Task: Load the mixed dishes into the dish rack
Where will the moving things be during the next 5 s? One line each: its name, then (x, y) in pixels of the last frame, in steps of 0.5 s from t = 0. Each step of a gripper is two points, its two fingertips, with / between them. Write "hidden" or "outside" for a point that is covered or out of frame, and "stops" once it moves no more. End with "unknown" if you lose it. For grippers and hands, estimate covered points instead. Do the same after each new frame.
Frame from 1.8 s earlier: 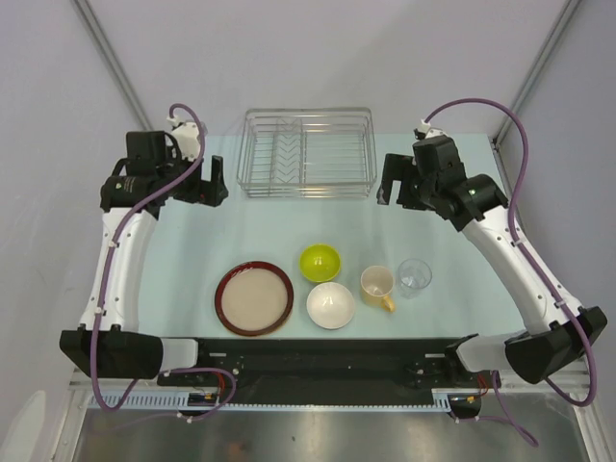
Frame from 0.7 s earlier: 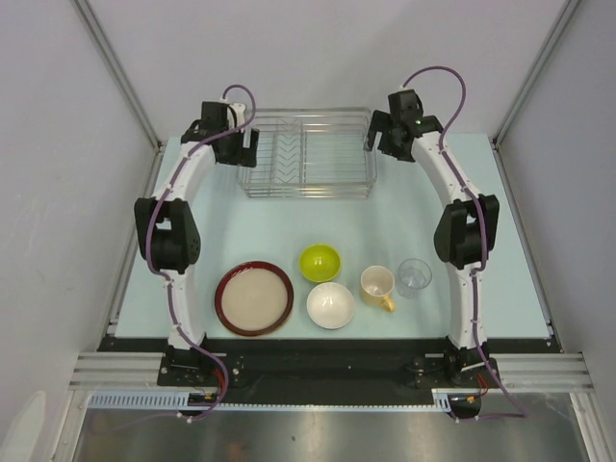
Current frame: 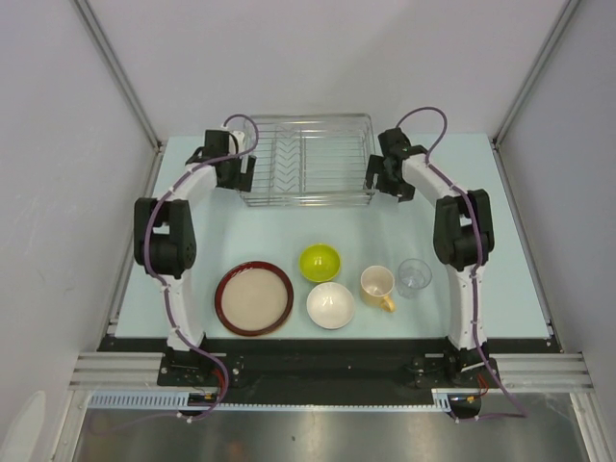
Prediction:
wire dish rack: (307, 163) (306, 175) (305, 187) (307, 191) stops
lime green bowl: (320, 263) (320, 263) (320, 263) (320, 263) (320, 263) (320, 263) (320, 263) (322, 261) (324, 259) (324, 186) (324, 141)
robot's left gripper: (221, 183)/(249, 188) (216, 194)/(245, 200) (215, 210)/(244, 216) (214, 216)/(243, 222) (206, 183)/(238, 190) (202, 197)/(235, 205) (194, 198)/(226, 204) (193, 204)/(225, 212) (202, 213)/(231, 230) (254, 242)/(273, 270) (297, 263)/(312, 289)
robot's right gripper: (370, 194)/(399, 200) (368, 208)/(397, 212) (370, 222)/(401, 224) (371, 228)/(402, 231) (362, 199)/(396, 201) (295, 266)/(323, 252) (300, 277)/(319, 262) (307, 276)/(314, 271) (306, 268)/(306, 268) (337, 125)/(337, 125) (317, 129)/(317, 129)

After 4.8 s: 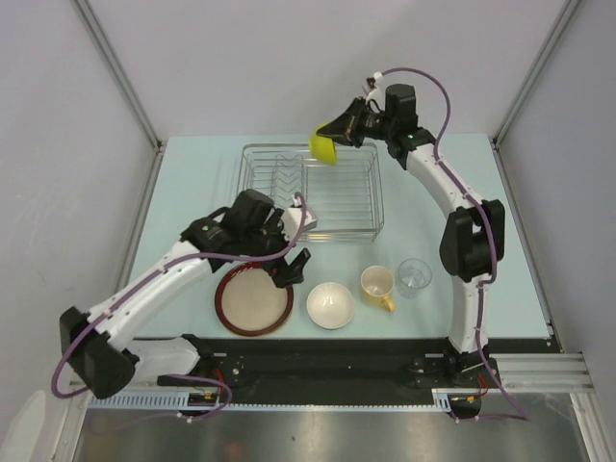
lime green bowl: (323, 144) (324, 136) (324, 131) (323, 138) (315, 136) (284, 145) (261, 152) (259, 159) (266, 172) (264, 173) hidden
white bowl: (330, 305) (330, 305) (330, 305) (328, 306) (308, 285) (243, 211) (208, 213) (203, 216) (203, 216) (203, 218) hidden
robot's left gripper: (287, 252)/(303, 280) (305, 266)/(320, 291) (311, 283)/(322, 304) (319, 301)/(320, 303) (313, 259)/(314, 259) (219, 195)/(219, 195) (183, 201)/(183, 201) (180, 204)/(180, 204) (180, 204)/(180, 204) (180, 205)/(181, 206) (219, 165)/(219, 165)
robot's right gripper: (319, 133)/(319, 133) (323, 119)/(323, 119) (324, 120)/(324, 120) (323, 129)/(323, 129) (313, 122)/(313, 123) (284, 136)/(284, 136) (262, 142)/(262, 142) (260, 150)/(260, 150) (266, 163)/(266, 163) (259, 158)/(269, 171) (319, 135)/(331, 147)

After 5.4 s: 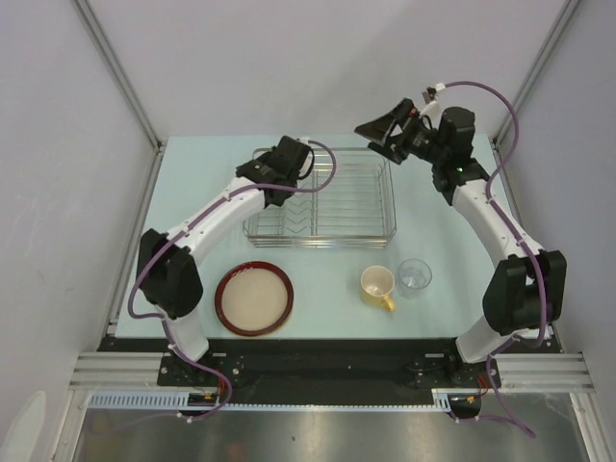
white bowl: hidden (260, 199) (262, 213) (265, 219) (265, 219) (265, 219) (265, 219) (265, 219) (265, 219) (265, 217) (264, 214)
robot's left gripper: (240, 169)/(240, 170) (256, 181)/(256, 181) (258, 194)/(258, 195) (255, 184)/(257, 215) (249, 164)/(263, 197) (192, 162)/(224, 180) (189, 210)/(221, 219) (180, 221)/(212, 227) (174, 226)/(207, 232) (171, 234)/(204, 239) (171, 236)/(204, 241)
robot's right gripper: (357, 129)/(369, 143) (380, 148)/(392, 164) (382, 156)/(393, 172) (379, 164)/(390, 179) (362, 174)/(376, 188) (286, 222)/(305, 229) (255, 224)/(272, 234) (253, 215)/(269, 226) (254, 211)/(265, 219) (258, 213)/(260, 215) (250, 207)/(251, 208)

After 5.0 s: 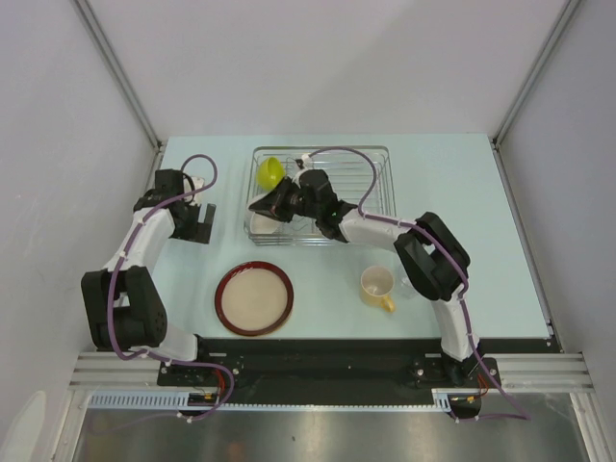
red-rimmed plate: (254, 298) (254, 298) (254, 298) (254, 298) (254, 298) (254, 298) (254, 298) (255, 297) (257, 292) (255, 294) (273, 295)
robot's left gripper: (171, 236)/(204, 241) (171, 236)/(204, 241) (171, 235)/(204, 240) (170, 236)/(203, 241) (170, 237)/(203, 242) (168, 235)/(201, 242) (182, 277)/(207, 297) (202, 281)/(218, 308) (211, 282)/(225, 310) (220, 281)/(233, 309) (188, 224)/(211, 252)
robot's right gripper: (251, 208)/(252, 209) (246, 208)/(247, 209) (260, 210)/(261, 211) (256, 215)/(256, 216) (257, 212)/(262, 221) (268, 209)/(280, 221) (283, 277)/(298, 277) (284, 290)/(296, 290) (280, 283)/(289, 283) (279, 289)/(282, 289) (297, 288)/(300, 288)

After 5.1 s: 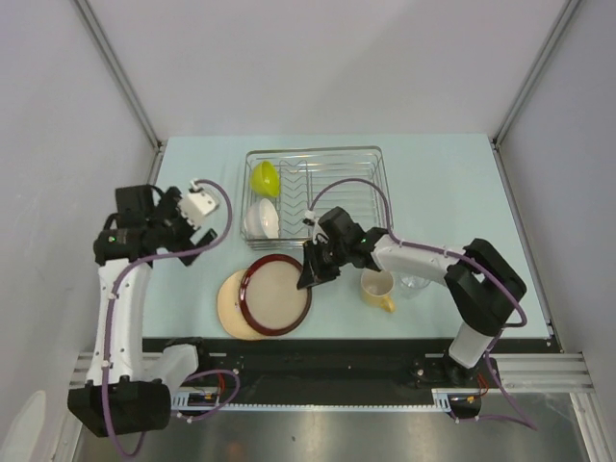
red-rimmed plate: (275, 295) (294, 188) (308, 158) (306, 166) (305, 170) (301, 171) (296, 170) (294, 164) stops
robot's left gripper: (182, 220)/(206, 247) (183, 233)/(207, 255) (194, 244)/(216, 263) (195, 242)/(217, 260) (194, 240)/(217, 258) (193, 239)/(216, 257) (192, 238)/(215, 256) (192, 239)/(215, 257) (190, 259)/(211, 280) (196, 283)/(207, 313) (206, 288)/(215, 318)
robot's right gripper: (299, 287)/(302, 286) (320, 196)/(323, 194) (323, 149)/(326, 145) (318, 159)/(320, 155) (317, 162)/(319, 158) (316, 165)/(318, 161) (309, 163)/(311, 159) (303, 157)/(317, 133) (301, 167)/(328, 144) (295, 282)/(317, 277) (275, 301)/(293, 300)

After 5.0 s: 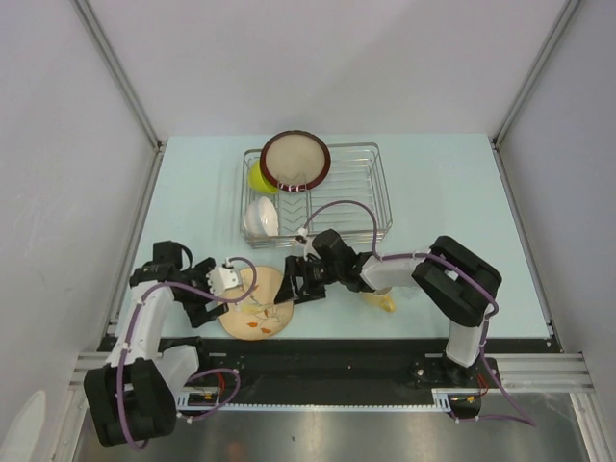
beige bird-patterned plate: (255, 303) (258, 302) (258, 300) (269, 316) (271, 239) (285, 174) (312, 180) (310, 187) (307, 191) (297, 194) (290, 203)
robot's left gripper: (206, 288)/(215, 318) (211, 286)/(219, 316) (213, 288)/(220, 317) (194, 249)/(208, 276) (184, 246)/(205, 267) (185, 245)/(209, 260) (191, 237)/(215, 250) stops
robot's right gripper: (275, 301)/(293, 300) (278, 304)/(290, 303) (288, 301)/(288, 301) (297, 307)/(297, 307) (306, 227)/(306, 227) (324, 161)/(324, 161) (338, 167)/(338, 167) (335, 172)/(335, 172) (330, 175)/(330, 175) (312, 184)/(312, 184) (309, 187)/(310, 182)

